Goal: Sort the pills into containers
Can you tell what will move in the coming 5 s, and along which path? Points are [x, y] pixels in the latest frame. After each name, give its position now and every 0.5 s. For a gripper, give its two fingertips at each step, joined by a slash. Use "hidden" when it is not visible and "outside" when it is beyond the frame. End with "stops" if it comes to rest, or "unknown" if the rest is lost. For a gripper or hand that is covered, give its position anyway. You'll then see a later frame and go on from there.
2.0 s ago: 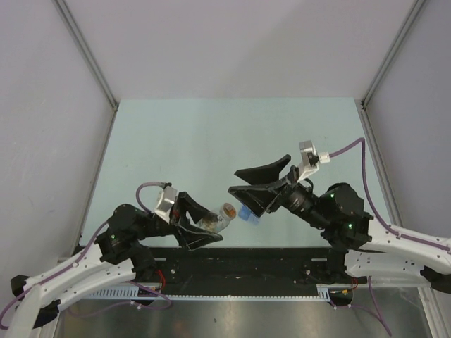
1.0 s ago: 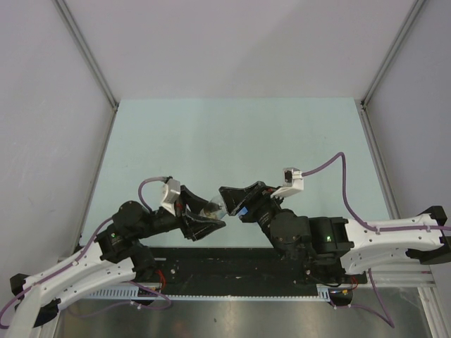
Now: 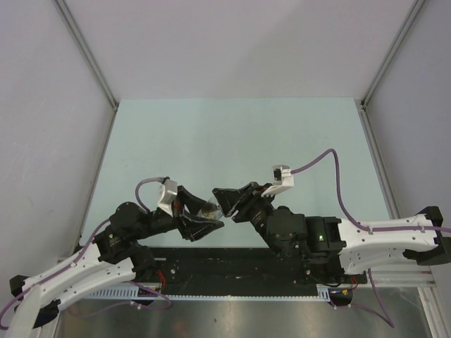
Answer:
clear pill bottle: [211, 210] [208, 214] [210, 223] [213, 229] [214, 228] [215, 226] [215, 225] stops
orange bottle cap: hidden [221, 199] [226, 212] [229, 221] [230, 221] [230, 218] [230, 216] [230, 217] hidden hidden hidden
robot's left gripper: [222, 208]/[225, 222] [221, 211]/[222, 226] [224, 224]/[222, 240] [224, 229]/[221, 245] [225, 227]/[222, 244] [226, 226]/[223, 242] [226, 225]/[223, 242] [225, 224]/[223, 241] [226, 221]/[224, 237] stops
robot's right gripper: [216, 189]/[225, 189] [210, 196]/[216, 189] [217, 223]/[216, 208] [222, 234]/[217, 218] [224, 240]/[215, 215] [221, 231]/[214, 200] [236, 219]/[230, 186] [249, 175]/[251, 162] [224, 194]/[243, 190] [224, 191]/[245, 190] [221, 194]/[241, 192]

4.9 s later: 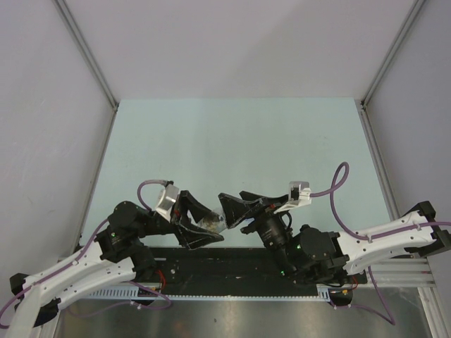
clear pill bottle: [214, 222] [214, 222] [214, 222] [213, 222] [211, 223] [208, 226] [208, 228] [210, 226] [220, 221] [227, 217] [228, 216]
orange bottle cap: hidden hidden hidden hidden hidden [223, 215] [225, 220] [254, 208] [275, 193] [288, 184] hidden
robot's left gripper: [226, 220]/[225, 236] [226, 219]/[225, 235] [227, 219]/[226, 235] [227, 219]/[226, 235] [222, 216]/[221, 232] [222, 224]/[219, 241] [221, 226]/[217, 243] [221, 225]/[217, 242] [224, 222]/[225, 236] [229, 224]/[234, 233] [227, 226]/[235, 233]
robot's right gripper: [222, 193]/[242, 191] [218, 198]/[236, 195] [218, 200]/[231, 198] [219, 201]/[228, 199] [206, 200]/[214, 193] [208, 219]/[212, 206] [213, 228]/[211, 212] [243, 215]/[241, 197] [267, 177]/[273, 168] [278, 184]/[287, 179] [284, 186]/[294, 183]

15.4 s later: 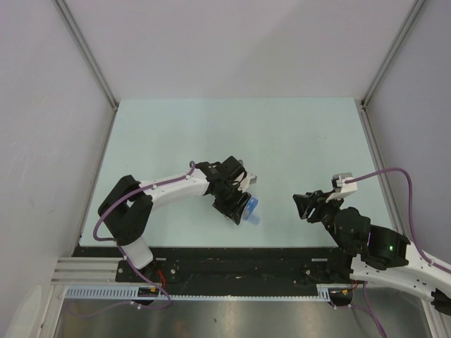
clear pill bottle: [237, 209] [237, 209] [236, 209] [237, 209] [237, 209] [236, 210] [235, 209] [231, 207] [224, 201] [212, 191] [200, 181]
robot's left gripper: [229, 216]/[239, 223] [228, 216]/[238, 222] [229, 215]/[238, 222] [231, 215]/[240, 222] [229, 217]/[239, 224] [230, 216]/[239, 223] [229, 217]/[238, 224] [228, 214]/[237, 221] [226, 206]/[235, 214] [221, 197]/[228, 209] [207, 182]/[212, 197]

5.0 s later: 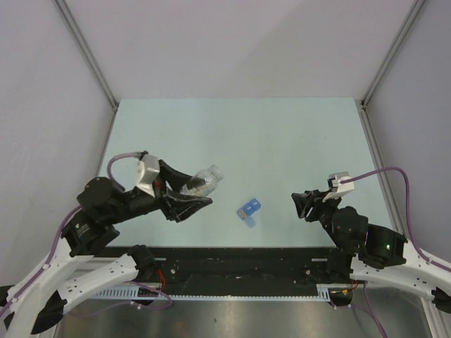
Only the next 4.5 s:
clear pill bottle: [202, 182] [213, 189] [231, 199] [243, 202] [248, 199] [248, 198] [247, 198] [244, 200] [243, 198] [244, 194]
orange bottle cap: hidden hidden hidden hidden hidden hidden hidden [260, 184] [257, 181] [255, 176]
robot's left gripper: [209, 182]/[214, 198] [211, 187]/[214, 203] [234, 197]/[235, 213] [251, 203]/[250, 219] [255, 200]/[255, 216] [255, 196]/[256, 212] [255, 196]/[256, 212] [254, 200]/[254, 215] [250, 193]/[252, 210] [251, 184]/[258, 199]
robot's right gripper: [294, 193]/[304, 191] [289, 187]/[298, 184] [268, 173]/[272, 170] [266, 168]/[267, 165] [256, 172]/[258, 169] [254, 177]/[255, 174] [251, 181]/[253, 176] [244, 186]/[251, 178] [238, 182]/[247, 175] [236, 172]/[249, 168]

